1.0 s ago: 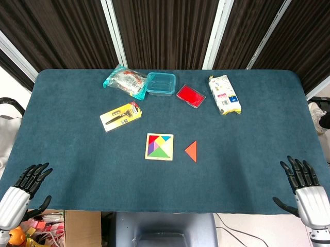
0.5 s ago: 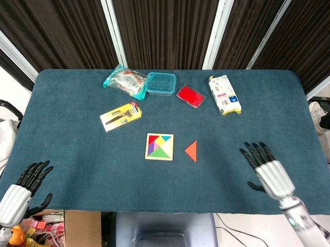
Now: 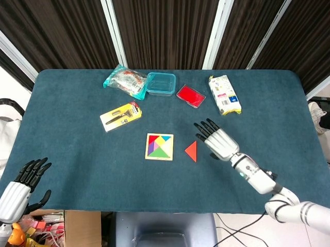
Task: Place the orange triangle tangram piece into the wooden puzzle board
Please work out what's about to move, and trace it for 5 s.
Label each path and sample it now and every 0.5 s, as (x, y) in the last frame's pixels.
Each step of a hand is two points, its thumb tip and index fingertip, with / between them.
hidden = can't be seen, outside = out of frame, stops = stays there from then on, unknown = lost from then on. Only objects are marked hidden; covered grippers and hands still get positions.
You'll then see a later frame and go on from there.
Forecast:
orange triangle tangram piece: (192, 151) (192, 151) (192, 151) (192, 151) (190, 150) (180, 142) hidden hidden hidden hidden hidden
right robot hand: (211, 154)/(196, 135) (200, 152)/(189, 141) (195, 152)/(184, 142) (194, 153)/(184, 144) (192, 152)/(182, 142) (181, 145)/(171, 133) (171, 146)/(163, 133) (167, 148)/(159, 136) (166, 149)/(158, 137) (165, 149)/(158, 138) (165, 150)/(157, 140)

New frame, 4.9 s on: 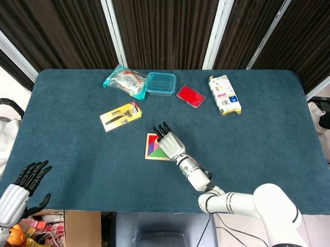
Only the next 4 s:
right robot hand: (165, 150)/(157, 139) (164, 151)/(157, 141) (165, 151)/(157, 141) (168, 149)/(159, 138) (174, 147)/(164, 134) (170, 149)/(160, 138) (171, 149)/(161, 136) (192, 153)/(182, 133) (223, 160)/(213, 129)

